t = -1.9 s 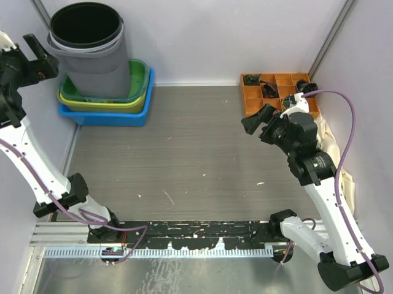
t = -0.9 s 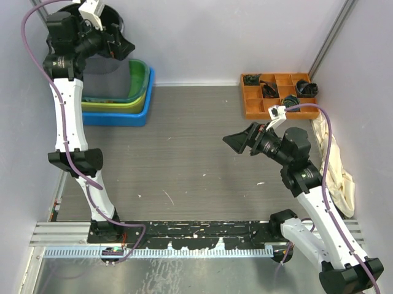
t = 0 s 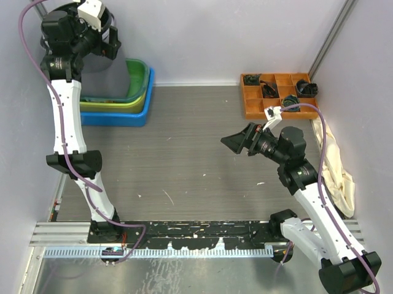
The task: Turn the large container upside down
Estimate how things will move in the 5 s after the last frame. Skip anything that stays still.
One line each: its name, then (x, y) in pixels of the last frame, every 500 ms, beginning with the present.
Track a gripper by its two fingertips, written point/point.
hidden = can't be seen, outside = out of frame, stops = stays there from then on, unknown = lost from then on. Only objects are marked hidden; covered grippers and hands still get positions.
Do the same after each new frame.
black bucket: (84, 47) (86, 46) (88, 46) (84, 47) (82, 48) (75, 41) (51, 8) (108, 19) (168, 108) (187, 120) (202, 127)
robot's left gripper: (95, 30)/(120, 42) (88, 22)/(115, 34) (94, 29)/(113, 37) (102, 31)/(103, 31) (103, 37)/(104, 37) (100, 33)/(101, 34) (95, 0)/(96, 1) (148, 19)/(149, 21) (184, 87)/(185, 88) (192, 64)/(192, 64) (224, 87)/(223, 86)
robot's right gripper: (222, 139)/(235, 139) (222, 140)/(235, 140) (222, 140)/(235, 140) (221, 140)/(234, 141) (221, 141)/(233, 141) (221, 141)/(233, 141) (222, 138)/(235, 139) (238, 112)/(257, 113) (274, 103)/(299, 108) (293, 107)/(319, 114) (295, 113)/(321, 124)

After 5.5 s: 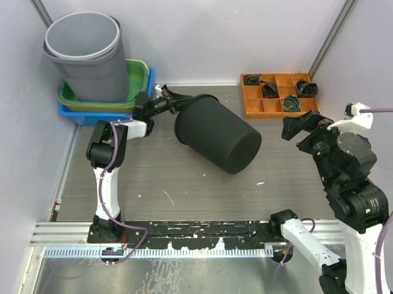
black bucket: (217, 133) (223, 136) (239, 162) (238, 172) (230, 181) (219, 193) (216, 198) (216, 200) (219, 198) (232, 185) (254, 148)
light grey bucket: (89, 55) (91, 53) (91, 53) (83, 50) (80, 50) (84, 51) stops
grey slotted basket: (88, 61) (90, 59) (91, 58) (83, 55) (80, 54) (84, 55) stops
robot's left gripper: (192, 99)/(192, 98) (185, 103)/(185, 102) (187, 107)/(187, 106) (175, 121)/(182, 113) (193, 122)/(195, 124) (189, 154)/(190, 157) (180, 176)/(181, 179) (177, 178)/(177, 183) (185, 185)/(186, 189) (204, 173)/(205, 173) (239, 125)/(239, 124)
robot's right gripper: (285, 116)/(310, 126) (258, 115)/(282, 121) (227, 106)/(244, 105) (225, 123)/(243, 116) (230, 127)/(248, 119) (231, 130)/(249, 123) (230, 132)/(248, 125) (223, 136)/(240, 130) (224, 136)/(241, 130) (228, 135)/(246, 129) (252, 120)/(276, 113)

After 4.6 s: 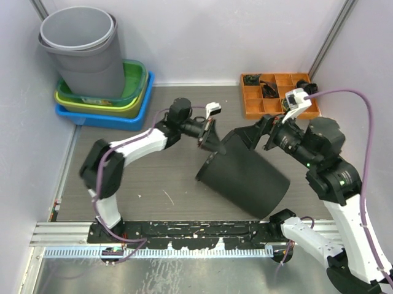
black bucket: (242, 173) (259, 139) (222, 109) (224, 127) (232, 140) (235, 140) (246, 138) (260, 135) (277, 132) stops
robot's left gripper: (225, 153)/(225, 152) (231, 119)/(230, 118) (190, 114)/(189, 113) (192, 141)/(190, 134) (199, 156)/(203, 150) (178, 152)/(191, 152) (124, 90)/(141, 98) (71, 53)/(93, 62) (65, 36)/(86, 45) (77, 36)/(95, 37) (83, 40)/(99, 40)
robot's right gripper: (236, 128)/(256, 122) (250, 118)/(274, 113) (238, 119)/(261, 116) (232, 120)/(253, 117) (232, 120)/(253, 117) (168, 158)/(184, 142) (181, 165)/(201, 150) (204, 151)/(224, 145) (229, 158)/(250, 156) (225, 162)/(246, 160) (226, 164)/(247, 161)

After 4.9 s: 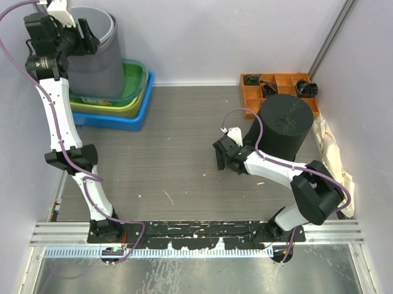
light grey bucket: (85, 51) (85, 51) (85, 51) (85, 51) (85, 53) (82, 59) stops
grey slotted basket: (85, 56) (85, 56) (85, 56) (85, 56) (85, 57) (82, 63) (85, 64) stops
robot's left gripper: (82, 40)/(98, 40) (85, 42)/(102, 44) (87, 42)/(99, 45) (91, 45)/(102, 51) (97, 49)/(106, 55) (102, 73)/(109, 76) (103, 80)/(117, 86) (107, 77)/(115, 79) (103, 73)/(111, 74) (97, 69)/(103, 69) (96, 70)/(99, 70)
robot's right gripper: (226, 164)/(247, 161) (226, 162)/(247, 160) (225, 163)/(247, 161) (225, 163)/(246, 162) (223, 163)/(244, 162) (223, 166)/(244, 164) (222, 167)/(243, 165) (221, 168)/(242, 166) (218, 171)/(239, 169) stops

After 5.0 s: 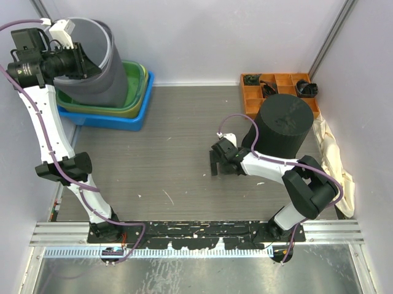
black bucket: (278, 132) (278, 132) (278, 132) (278, 132) (288, 130) (295, 127) stops
light grey bucket: (84, 59) (81, 59) (74, 59) (53, 52) (39, 25) (53, 13) (147, 61) (205, 101) (235, 140) (230, 134) (226, 140)
robot's left gripper: (96, 70)/(99, 70) (96, 70)/(103, 72) (97, 68)/(98, 68) (79, 56)/(80, 57) (61, 28)/(62, 28) (45, 31)/(47, 32) (130, 61)/(131, 61) (187, 70)/(186, 70) (208, 106)/(208, 105) (198, 118)/(198, 117) (200, 140)/(199, 131)
robot's right gripper: (216, 171)/(237, 169) (216, 171)/(237, 169) (216, 171)/(237, 169) (219, 171)/(240, 168) (242, 159)/(264, 161) (250, 152)/(272, 157) (247, 135)/(268, 142) (268, 124)/(292, 132) (280, 127)/(305, 137) (270, 123)/(295, 132) (255, 123)/(280, 130)

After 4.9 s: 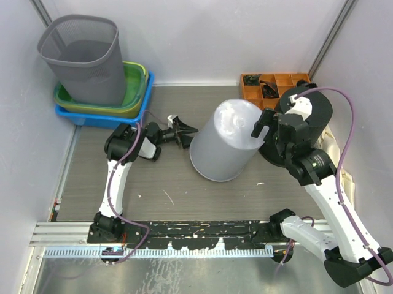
light grey bucket: (226, 140) (223, 141) (223, 142) (223, 142) (223, 141) (222, 128) (221, 99) (216, 85) stops
robot's left gripper: (199, 140)/(198, 131) (189, 142)/(201, 135) (172, 115)/(188, 118) (93, 56)/(119, 64) (69, 35)/(97, 48) (54, 42)/(81, 52) (46, 48)/(76, 59) (57, 48)/(87, 62) (82, 50)/(105, 67) (95, 57)/(107, 66) (104, 69)/(104, 69)
robot's right gripper: (257, 124)/(281, 131) (244, 123)/(267, 126) (189, 152)/(202, 134) (183, 164)/(203, 148) (210, 179)/(233, 174) (213, 149)/(236, 146) (209, 119)/(229, 118) (203, 105)/(223, 104) (195, 125)/(216, 120) (205, 132)/(226, 128) (209, 141)/(231, 137)

